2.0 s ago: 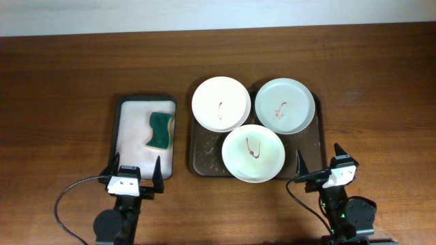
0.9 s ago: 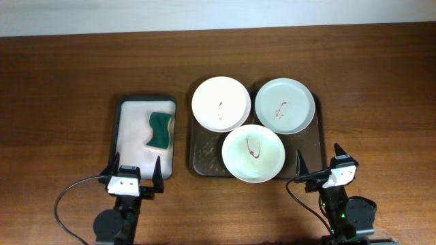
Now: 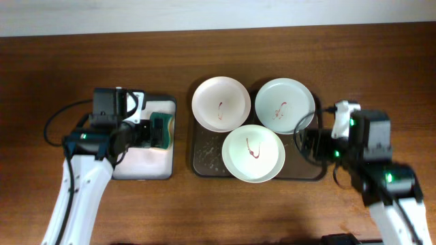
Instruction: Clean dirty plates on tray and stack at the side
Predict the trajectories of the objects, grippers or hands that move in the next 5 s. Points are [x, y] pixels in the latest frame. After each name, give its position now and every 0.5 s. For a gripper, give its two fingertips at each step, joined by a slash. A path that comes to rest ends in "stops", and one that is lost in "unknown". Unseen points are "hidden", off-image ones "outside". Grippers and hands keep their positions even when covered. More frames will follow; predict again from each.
green and yellow sponge: [160, 131] [160, 131] [160, 131] [160, 131] [160, 131] [161, 132] [161, 132] [160, 133] [160, 133] [160, 131] [153, 122]
pale green plate: [253, 154] [253, 154] [253, 154] [251, 154] [238, 154] stops
pinkish white plate: [221, 104] [221, 104] [221, 104] [219, 104] [206, 105] stops
pale blue plate: [285, 105] [285, 105] [284, 105] [283, 105] [269, 105] stops
large dark brown tray: [258, 135] [258, 135] [257, 134] [255, 134] [243, 134] stops
robot's left gripper: [127, 129]/[162, 130] [147, 126]/[167, 127] [149, 130]/[167, 131] [149, 130]/[167, 131] [149, 130]/[167, 131] [154, 133]/[169, 133] [162, 134]/[162, 134] [153, 132]/[170, 132] [156, 133]/[169, 133] [160, 135]/[167, 136] [158, 127]/[158, 127]
robot's right gripper: [301, 131]/[336, 132] [343, 112]/[376, 122] [342, 121]/[342, 121] [322, 120]/[323, 120] [309, 120]/[316, 122] [278, 134]/[294, 135] [268, 150]/[283, 150] stops

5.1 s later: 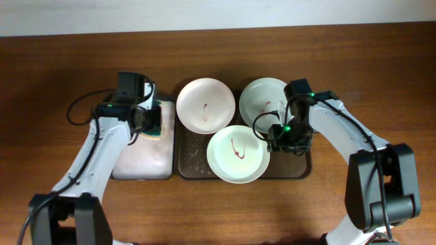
green and yellow sponge: [152, 120] [131, 95] [135, 94] [137, 95] [167, 108] [204, 125] [235, 141] [230, 145] [199, 139] [153, 131] [151, 133]
pale green plate: [238, 154] [238, 154] [238, 154] [238, 154] [238, 154] [238, 154] [238, 154] [238, 154] [241, 150] [249, 130] [255, 106]
robot's left gripper: [152, 120]/[152, 120] [137, 103]/[137, 103] [141, 103]/[141, 103] [141, 103]/[141, 103] [166, 130]/[166, 130] [198, 133]/[198, 133] [243, 145]/[243, 145] [229, 146]/[229, 146] [202, 138]/[202, 138] [146, 131]/[146, 131] [149, 133]/[149, 133]
robot's right gripper: [268, 150]/[283, 150] [267, 146]/[282, 146] [267, 146]/[282, 146] [267, 146]/[282, 146] [267, 150]/[274, 149] [261, 156]/[267, 155] [261, 156]/[267, 156] [262, 157]/[267, 158] [267, 157]/[267, 157] [272, 121]/[272, 121] [266, 108]/[266, 108]

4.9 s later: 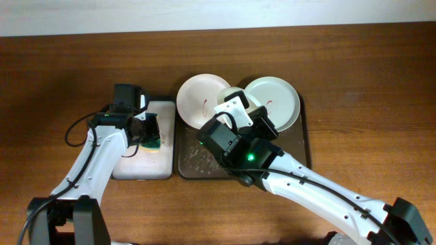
green and yellow sponge: [151, 133] [151, 133] [151, 133] [151, 133] [151, 133] [162, 134] [219, 147] [205, 142] [219, 150] [198, 147] [176, 145]
pale green plate: [240, 108] [318, 101] [344, 122] stops
pinkish white plate: [206, 101] [206, 101] [206, 101] [206, 101] [206, 101] [215, 149] [217, 150] [219, 147] [219, 146] [220, 135] [220, 123]
robot's left gripper: [149, 133]/[149, 133] [150, 133]/[150, 133] [150, 133]/[150, 133] [150, 134]/[150, 134] [150, 134]/[150, 134] [162, 133]/[162, 133] [221, 148]/[221, 148] [204, 144]/[204, 144] [219, 147]/[219, 147] [180, 125]/[180, 125] [151, 139]/[151, 139]
robot's right gripper: [264, 109]/[264, 109] [348, 112]/[348, 113] [331, 105]/[346, 117] [224, 97]/[241, 90] [227, 99]/[234, 97] [243, 144]/[245, 144] [242, 145]/[252, 147] [246, 150]/[254, 151] [247, 150]/[255, 152] [247, 148]/[249, 148] [268, 121]/[269, 121]

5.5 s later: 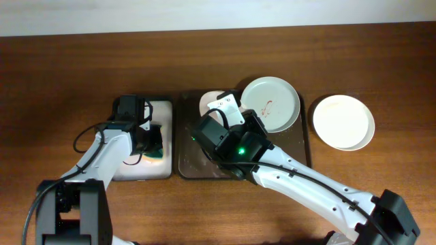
green and yellow sponge: [154, 142] [154, 142] [154, 142] [154, 142] [154, 142] [149, 123] [141, 92] [156, 124] [212, 129] [217, 140] [213, 134]
pinkish white plate: [221, 111] [249, 107] [329, 103] [345, 122] stops
pale blue plate: [270, 104] hidden [270, 104] [269, 104] [255, 114] [231, 131] [219, 140] [220, 140] [220, 140] [218, 140] [219, 135]
robot's left gripper: [154, 144]/[154, 144] [154, 144]/[154, 144] [154, 144]/[154, 144] [154, 144]/[154, 144] [154, 144]/[154, 144] [151, 128]/[151, 128] [136, 86]/[136, 86] [147, 138]/[147, 138] [226, 129]/[226, 129] [217, 140]/[217, 140] [216, 134]/[216, 134]
robot's right gripper: [250, 112]/[250, 112] [257, 99]/[257, 99] [358, 116]/[358, 116] [317, 103]/[335, 109] [290, 106]/[294, 107] [245, 131]/[245, 131] stops

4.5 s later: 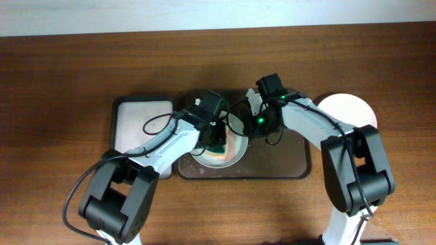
green and yellow sponge: [217, 140] [213, 134] [200, 127] [167, 131] [156, 135] [157, 136] [157, 135] stops
pale blue plate: [218, 140] [219, 135] [218, 133] [233, 126] [244, 107] [270, 101] [307, 111] [345, 121] stops
robot's left gripper: [217, 140]/[217, 140] [216, 134]/[216, 134] [197, 124]/[197, 124] [157, 120]/[157, 120] [158, 138]/[158, 138] [156, 132]/[156, 132] [138, 126]/[161, 123] [134, 127]/[165, 123] [129, 160]/[162, 153] [116, 167]/[153, 164] [116, 167]/[153, 164]
robot's right gripper: [245, 133]/[247, 132] [245, 133]/[247, 133] [245, 134]/[247, 134] [250, 136]/[250, 136] [278, 101]/[278, 100] [278, 95]/[278, 95] [333, 102]/[333, 102] [329, 109]/[347, 121] [281, 153]/[313, 153] [310, 165]/[349, 162] [321, 158]/[361, 157]

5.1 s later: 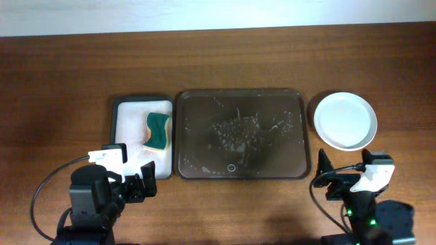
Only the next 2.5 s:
robot's left gripper: [116, 167]/[153, 164] [117, 167]/[153, 164] [117, 167]/[153, 164] [115, 166]/[152, 163] [118, 154]/[155, 157] [119, 154]/[156, 157]
robot's right gripper: [322, 150]/[362, 150] [309, 145]/[344, 145] [306, 148]/[341, 147] stops

